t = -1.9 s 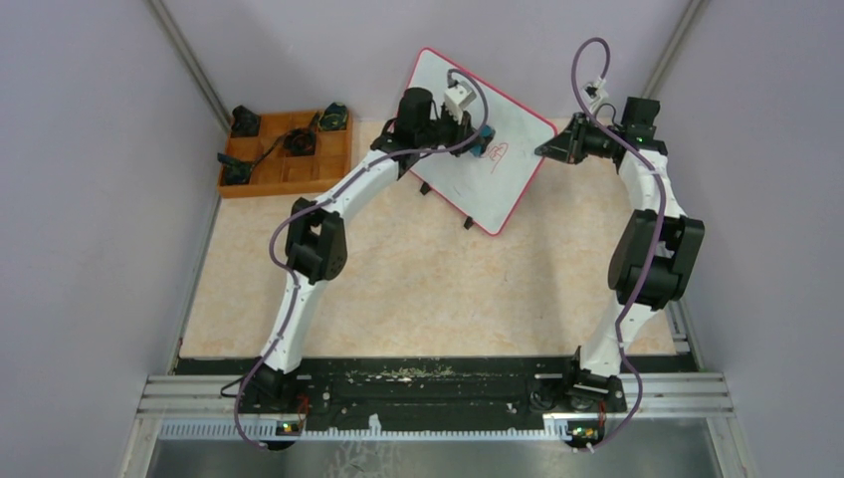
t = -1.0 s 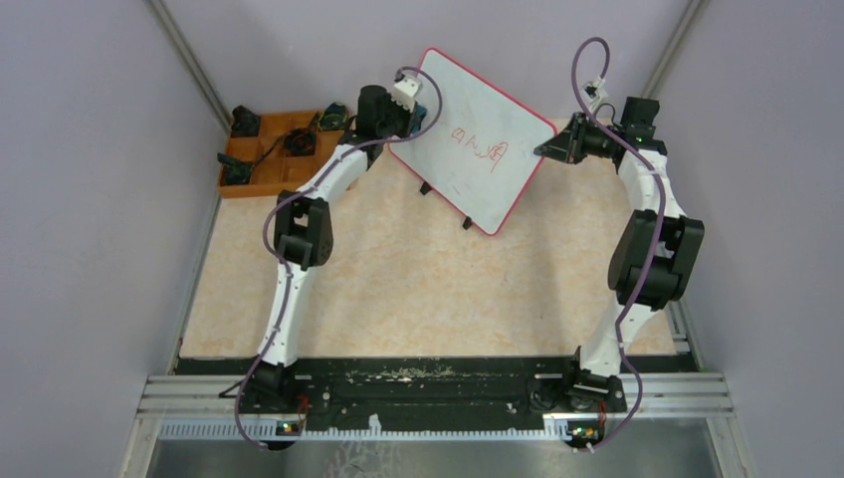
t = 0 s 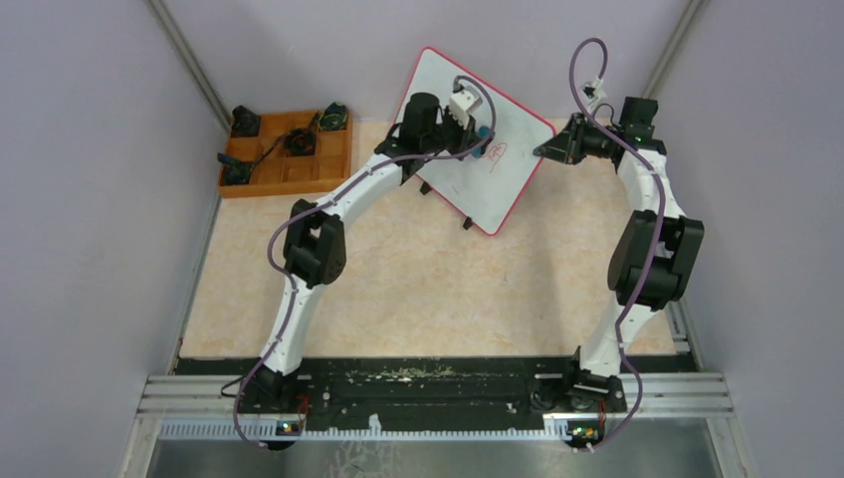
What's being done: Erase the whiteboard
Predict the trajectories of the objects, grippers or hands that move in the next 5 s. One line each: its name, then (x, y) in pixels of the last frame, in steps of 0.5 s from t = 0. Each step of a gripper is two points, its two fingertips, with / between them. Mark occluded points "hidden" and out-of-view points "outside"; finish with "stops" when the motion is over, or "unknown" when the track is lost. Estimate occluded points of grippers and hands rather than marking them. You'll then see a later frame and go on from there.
blue eraser: (481, 140) (450, 134) (460, 137) (486, 144) (491, 145) (455, 124) (464, 128) (498, 144) (520, 154) (504, 153) (485, 152)
robot's left gripper: (478, 137)/(480, 139) (418, 127)/(420, 129) (458, 137)/(461, 139) (494, 147)/(496, 149) (488, 141)/(491, 143) (453, 123)/(455, 125) (463, 127)/(466, 129) (504, 145)/(506, 147) (520, 155)/(522, 157) (502, 151)/(504, 153) (479, 150)/(481, 152)

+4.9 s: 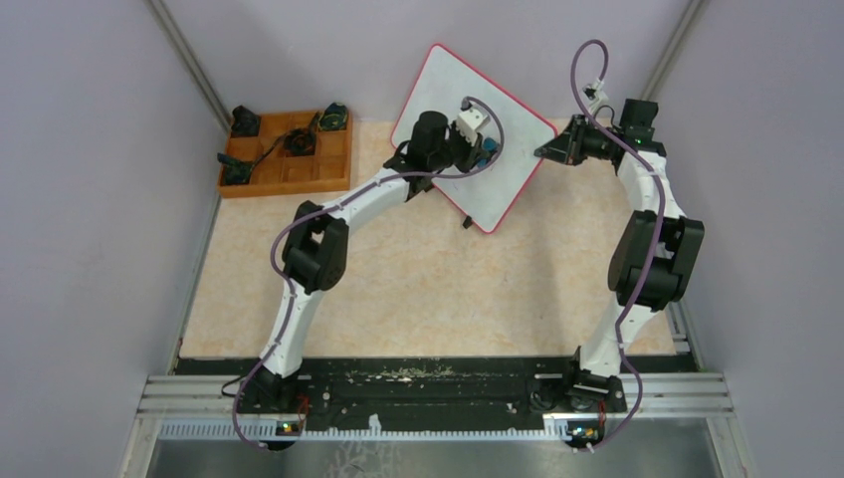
blue eraser: (485, 152) (484, 152) (492, 161) (491, 166) (464, 170) (430, 158) (461, 152) (488, 154) (490, 152) (463, 144) (446, 136)
robot's left gripper: (482, 150)/(484, 152) (481, 152)/(483, 154) (494, 163)/(496, 165) (497, 166)/(499, 168) (461, 168)/(463, 170) (424, 161)/(426, 162) (458, 145)/(461, 147) (499, 152)/(501, 154) (490, 149)/(492, 151) (457, 140)/(459, 142) (443, 145)/(445, 147)

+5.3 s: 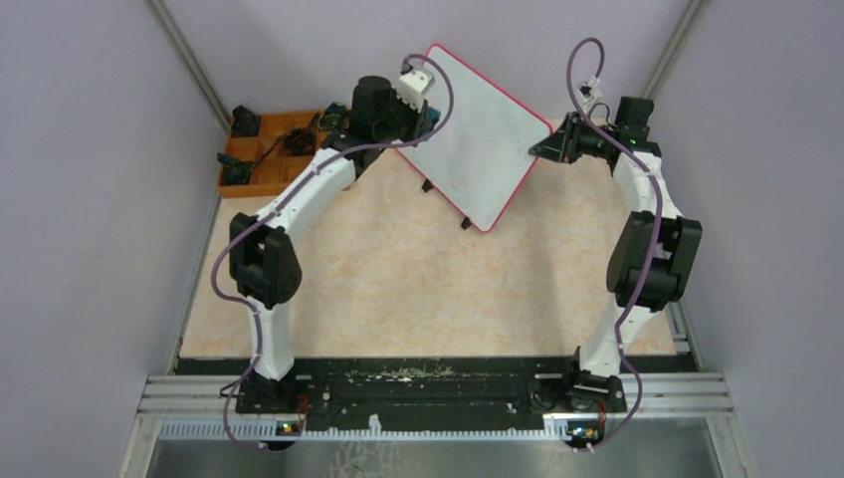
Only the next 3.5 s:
blue eraser: (429, 121) (369, 128) (323, 152) (357, 231) (378, 264) stops
robot's left gripper: (426, 120)/(428, 122) (367, 122)/(370, 124) (319, 150)/(322, 151) (356, 229)/(358, 230) (380, 262)/(384, 266) (369, 245)/(389, 265) (339, 213)/(365, 231) (304, 210)/(335, 222)
robot's right gripper: (529, 150)/(531, 149) (527, 153)/(535, 151) (571, 159)/(587, 164) (567, 221)/(586, 229) (550, 251)/(570, 260) (544, 246)/(568, 255) (530, 244)/(563, 254) (532, 240)/(565, 251)

